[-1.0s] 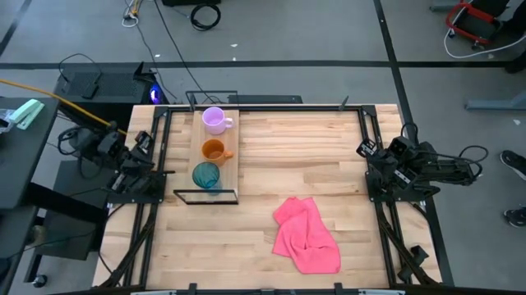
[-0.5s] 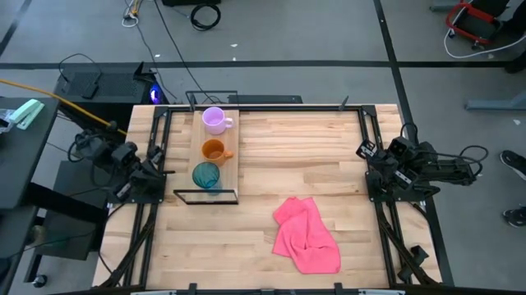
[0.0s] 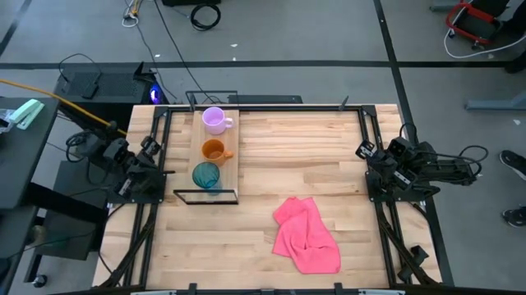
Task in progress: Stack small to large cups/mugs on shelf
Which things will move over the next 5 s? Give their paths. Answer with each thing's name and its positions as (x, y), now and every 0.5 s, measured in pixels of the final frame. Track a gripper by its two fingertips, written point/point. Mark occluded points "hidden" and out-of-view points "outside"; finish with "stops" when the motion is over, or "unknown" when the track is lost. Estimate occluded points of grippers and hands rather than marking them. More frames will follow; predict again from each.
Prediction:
robot's left gripper: (160, 171)/(159, 173) (148, 185)/(146, 187) (136, 203)/(135, 204) (116, 225)/(113, 226) (122, 232)/(120, 233) (127, 218)/(125, 219) (136, 229)/(134, 230) (151, 231)/(149, 233) (159, 237)/(157, 239) stops
robot's right gripper: (370, 164)/(369, 163) (371, 165)/(370, 165) (372, 168)/(371, 167) (372, 169)/(371, 168) (371, 173)/(370, 173) (370, 174)/(369, 173) (361, 177)/(360, 176) (356, 179)/(355, 178) (348, 183)/(347, 182) (344, 185)/(343, 184) (344, 185)/(343, 184)

